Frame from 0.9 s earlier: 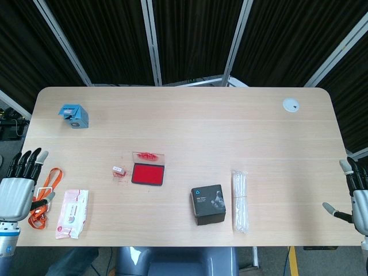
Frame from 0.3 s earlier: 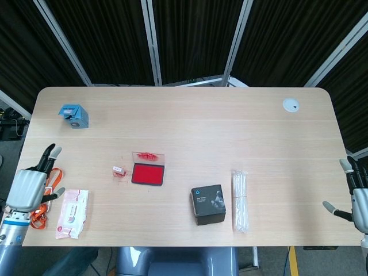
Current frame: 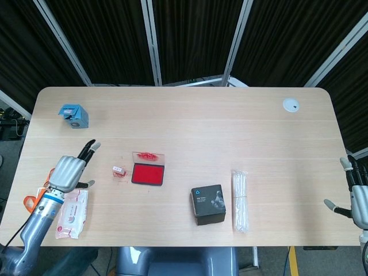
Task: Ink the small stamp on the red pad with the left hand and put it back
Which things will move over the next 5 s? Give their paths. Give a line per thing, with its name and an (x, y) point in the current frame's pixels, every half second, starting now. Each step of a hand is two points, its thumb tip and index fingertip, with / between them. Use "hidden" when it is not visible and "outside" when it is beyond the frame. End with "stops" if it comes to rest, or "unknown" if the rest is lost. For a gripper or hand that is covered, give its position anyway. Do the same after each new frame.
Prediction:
small stamp with white label: (119, 171) (119, 171) (119, 171) (119, 171) (120, 171) (121, 170) (125, 169) (136, 169) (142, 170) (144, 171) (145, 172)
left robot hand: (94, 181)/(99, 144) (108, 176)/(112, 158) (115, 175)/(120, 161) (117, 174)/(120, 163) (118, 174)/(120, 166) (119, 172)/(120, 166) (124, 171)/(124, 165) (136, 171)/(136, 165) (143, 172)/(143, 166) (144, 173)/(145, 167) (146, 174)/(146, 168)
right robot hand: (324, 200)/(342, 158) (328, 201)/(345, 159) (328, 201)/(346, 159) (328, 201)/(346, 159) (328, 201)/(346, 159) (328, 201)/(346, 159) (328, 200)/(347, 159) (330, 200)/(348, 159) stops

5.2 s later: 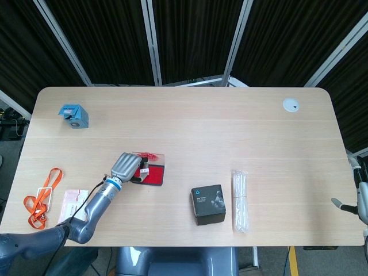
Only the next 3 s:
small stamp with white label: (145, 172) (143, 168) (123, 163) (114, 167) stops
left robot hand: (146, 174)/(146, 168) (144, 171)/(144, 164) (123, 166)/(123, 159) (115, 168)/(114, 162) (116, 170)/(116, 164) (116, 169)/(119, 159) (109, 166)/(110, 141)

